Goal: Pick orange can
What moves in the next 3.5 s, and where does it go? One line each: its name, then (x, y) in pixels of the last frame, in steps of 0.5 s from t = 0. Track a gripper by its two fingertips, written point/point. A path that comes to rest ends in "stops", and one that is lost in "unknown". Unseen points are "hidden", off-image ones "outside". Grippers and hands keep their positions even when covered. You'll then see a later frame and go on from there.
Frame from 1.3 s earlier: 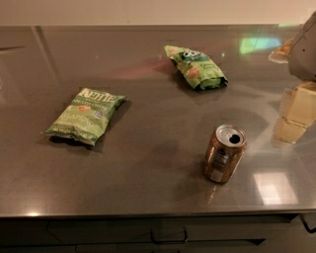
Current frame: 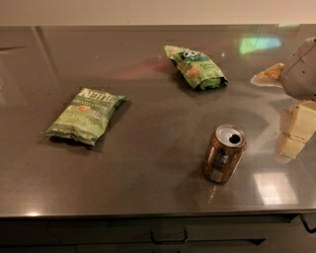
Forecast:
orange can: (224, 154) (224, 154) (224, 154) (224, 154) (224, 155) (222, 149) (218, 129) (216, 116)
robot gripper: (252, 82)/(279, 162) (239, 96)/(272, 176) (227, 106)/(265, 186) (217, 116)/(253, 187) (212, 127)/(234, 175) (208, 128)/(220, 161) (206, 107)/(213, 141) (204, 92)/(209, 128)

